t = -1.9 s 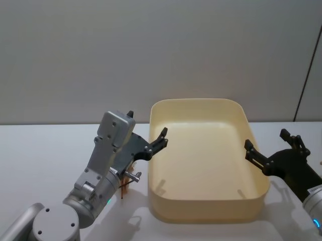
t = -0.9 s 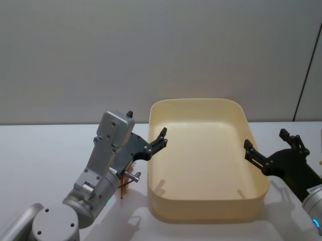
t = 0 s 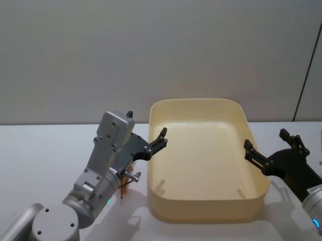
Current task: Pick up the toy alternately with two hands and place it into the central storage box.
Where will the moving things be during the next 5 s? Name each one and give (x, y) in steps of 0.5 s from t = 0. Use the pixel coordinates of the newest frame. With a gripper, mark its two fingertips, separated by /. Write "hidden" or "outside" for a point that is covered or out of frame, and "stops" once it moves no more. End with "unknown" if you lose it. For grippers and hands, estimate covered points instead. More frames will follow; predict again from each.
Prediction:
black panther toy: hidden hidden (290, 172) (290, 172) (290, 172) (290, 172) (290, 172) (286, 171) (284, 168) (284, 145) (266, 108)
robot's right gripper: (246, 142)/(280, 131) (247, 142)/(281, 131) (272, 144)/(308, 135) (295, 155)/outside (289, 165)/outside (281, 171)/(314, 164) (269, 172)/(298, 164) (272, 169)/(287, 165) (275, 168)/(284, 165) (275, 146)/(285, 143) (256, 111)/(267, 107)

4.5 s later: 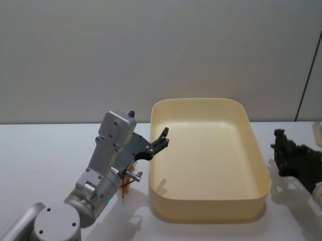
black panther toy: (284, 145) (266, 108) (234, 125) (201, 142) (194, 146) stops
robot's right gripper: (275, 146)/(285, 143) (256, 111)/(267, 107) (225, 120)/(238, 114) (216, 124)/(242, 111) (257, 119)/(290, 108) (300, 144)/outside outside outside (321, 183)/outside outside (321, 172)/outside

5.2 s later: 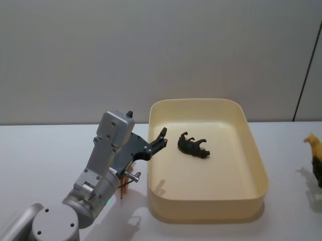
yellow lioness toy: (319, 152) (283, 124) (239, 126) (218, 144) stops
robot's left gripper: (130, 116)/(162, 132) (130, 116)/(162, 132) (130, 116)/(162, 132) (130, 116)/(162, 132) (128, 119)/(160, 134) (119, 139)/(152, 152) (112, 157)/(144, 165) (108, 162)/(138, 169) (107, 163)/(136, 170) (109, 164)/(135, 170) (115, 165)/(128, 168)
robot's right gripper: (314, 157)/outside (275, 127)/(286, 124) (232, 118)/(246, 113) (224, 119)/(251, 110) (252, 122)/(282, 113) (262, 123)/(293, 115) (265, 123)/(296, 115) stops

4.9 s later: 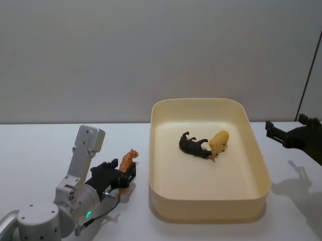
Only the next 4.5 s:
yellow lioness toy: (218, 144) (218, 144) (218, 144) (218, 144) (218, 144) (218, 144) (221, 146) (229, 150) stops
orange tiger toy: (126, 169) (125, 166) (122, 144) (127, 113) (147, 100) (173, 101) (193, 120) (207, 161) (207, 170) (206, 170)
robot's left gripper: (114, 165)/(130, 168) (118, 165)/(126, 167) (115, 142)/(123, 144) (120, 107)/(129, 111) (142, 96)/(151, 101) (170, 97)/(177, 103) (192, 103)/(197, 110) (197, 102)/(208, 120) (196, 101)/(211, 125) (197, 101)/(212, 126)

